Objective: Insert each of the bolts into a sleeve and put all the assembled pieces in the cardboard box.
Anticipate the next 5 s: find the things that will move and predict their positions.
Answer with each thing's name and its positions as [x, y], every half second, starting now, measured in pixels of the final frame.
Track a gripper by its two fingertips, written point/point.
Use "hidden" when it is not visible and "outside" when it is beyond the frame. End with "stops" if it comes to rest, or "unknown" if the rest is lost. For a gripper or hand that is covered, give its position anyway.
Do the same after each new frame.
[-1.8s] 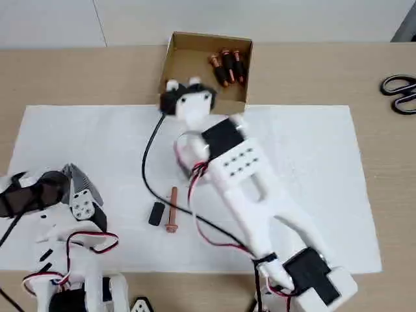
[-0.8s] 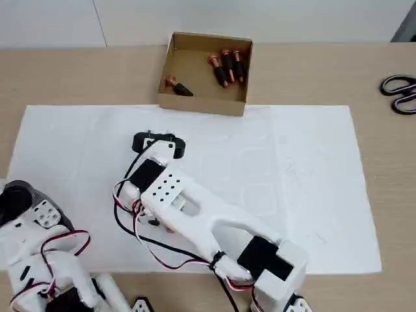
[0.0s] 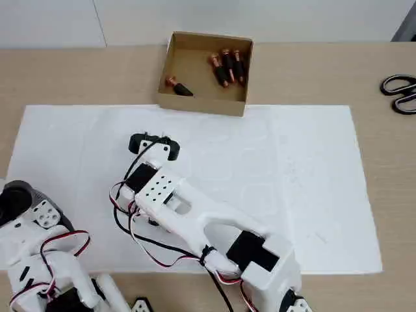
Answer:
black sleeve: [157, 214] [155, 212] [182, 166] [229, 173] [227, 185] [230, 192] [255, 192] hidden hidden [250, 162] [261, 163]
left gripper: [23, 187]/[28, 186] [23, 187]/[28, 186] [27, 181]/[32, 181] [94, 156]/[99, 156] [108, 146]/[113, 147] [109, 146]/[113, 147] [109, 146]/[113, 147] [110, 147]/[114, 148] [116, 151]/[121, 152] [122, 155]/[127, 156] [106, 156]/[112, 157]
right gripper: [150, 217]/[164, 219] [149, 212]/[162, 214] [176, 167]/[188, 165] [223, 175]/[236, 172] [221, 187]/[234, 183] [223, 192]/[236, 190] [253, 183]/[266, 181] [258, 165]/[272, 163] [250, 163]/[264, 161] [242, 161]/[257, 159] [254, 162]/[269, 160]

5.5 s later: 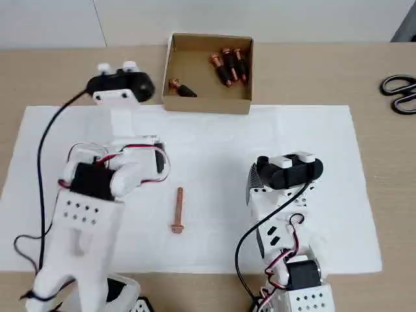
copper bolt: [179, 211] [179, 211] [179, 211] [179, 211] [179, 211] [179, 211] [179, 211] [179, 211] [178, 210] [177, 204] [178, 190]
black sleeve: [263, 165] [263, 168] [262, 171] [262, 171] [263, 171] [267, 171] [271, 170] stops
left gripper: [124, 156]/[129, 157] [152, 192]/[157, 193] [162, 210]/[168, 212] [163, 210]/[178, 211] [166, 209]/[194, 210] [165, 213]/[193, 213] [165, 216]/[193, 216] [168, 218]/[192, 218] [171, 216]/[187, 217] [172, 207]/[179, 209] [172, 189]/[175, 194]
right gripper: [255, 163]/[270, 161] [255, 167]/[269, 165] [254, 170]/[269, 168] [254, 170]/[269, 168] [256, 170]/[271, 168] [259, 170]/[274, 167] [263, 169]/[278, 167] stops

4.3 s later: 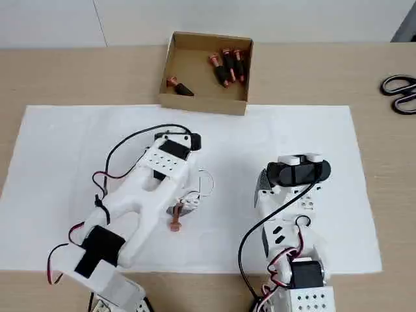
copper bolt: [177, 209] [178, 195] [179, 181] [180, 171] [181, 172] [180, 177] stops
left gripper: [172, 214]/[181, 215] [172, 196]/[177, 200] [171, 179]/[173, 185] [171, 165]/[170, 174] [171, 167]/[170, 175] [172, 163]/[170, 178] [172, 156]/[179, 173] [171, 163]/[190, 165] [172, 168]/[183, 168] [169, 166]/[169, 176] [168, 165]/[161, 182]

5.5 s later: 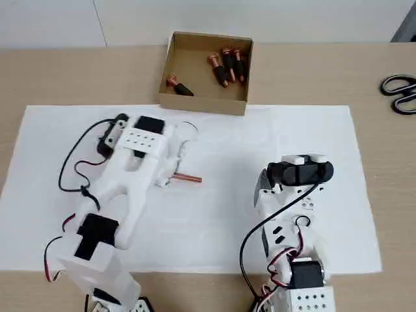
copper bolt: [179, 176] [179, 178] [179, 179] [188, 166] [211, 135] [221, 130] [207, 100] [173, 136] [182, 128] [210, 122] [224, 120]
black sleeve: [273, 170] [273, 170] [273, 170] [268, 170] [255, 170] [255, 153] [222, 164] [222, 157] [241, 148] [231, 150] [231, 149]
left gripper: [170, 168]/[163, 185] [170, 170]/[164, 183] [170, 171]/[165, 181] [179, 156]/[174, 164] [200, 122]/[194, 129] [209, 110]/[218, 107] [197, 77]/[211, 76] [159, 112]/[179, 114] [163, 111]/[186, 113] [193, 104]/[215, 107] [209, 102]/[229, 105]
right gripper: [265, 169]/[280, 167] [265, 169]/[280, 167] [265, 169]/[280, 167] [259, 169]/[274, 166] [246, 169]/[261, 165] [247, 150]/[263, 146] [213, 162]/[228, 155] [213, 155]/[229, 147] [231, 146]/[248, 140] [221, 148]/[238, 141] [221, 146]/[237, 138]

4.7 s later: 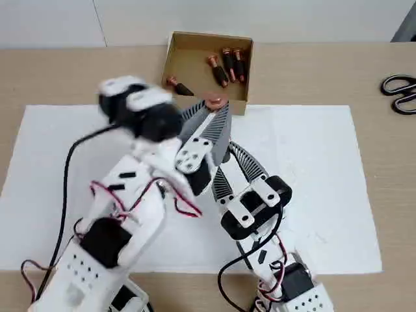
copper bolt: [222, 120] [226, 121] [232, 128] [225, 127] [218, 127] [217, 122] [219, 122] [221, 126] stops
black sleeve: [224, 151] [233, 148] stops
left gripper: [207, 102]/[228, 105] [212, 104]/[232, 107] [220, 109]/[239, 114] [212, 111]/[229, 116] [206, 109]/[225, 116] [203, 103]/[224, 109] [204, 103]/[225, 109] [206, 108]/[226, 113] stops
right gripper: [214, 150]/[231, 142] [224, 145]/[239, 137] stops

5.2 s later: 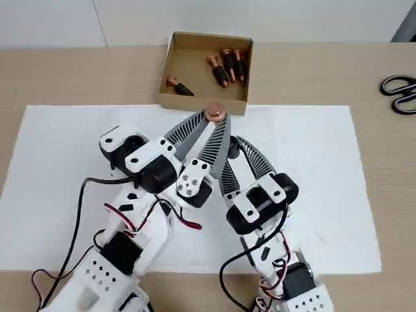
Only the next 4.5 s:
copper bolt: [222, 127] [225, 129] [228, 134] [231, 144] [234, 151] [232, 149] [266, 134] [293, 122] hidden [229, 40]
black sleeve: [233, 147] [233, 147] [233, 148] [232, 149] [234, 150] [232, 149] [266, 137] [292, 127] hidden hidden
left gripper: [206, 111]/[227, 116] [210, 113]/[231, 119] [215, 118]/[234, 126] [220, 129]/[237, 138] [225, 133]/[254, 150] [187, 101]/[219, 114] [155, 119]/[172, 126] [125, 135]/[130, 136] [105, 142]/[110, 142] [98, 144]/[103, 144]
right gripper: [224, 144]/[239, 136] [223, 144]/[239, 137] [223, 145]/[239, 138] [221, 145]/[239, 138] [222, 146]/[241, 137] [220, 147]/[239, 137] [255, 131]/[275, 125] [280, 104]/[301, 102] [261, 50]/[278, 47] [222, 45]/[237, 40]

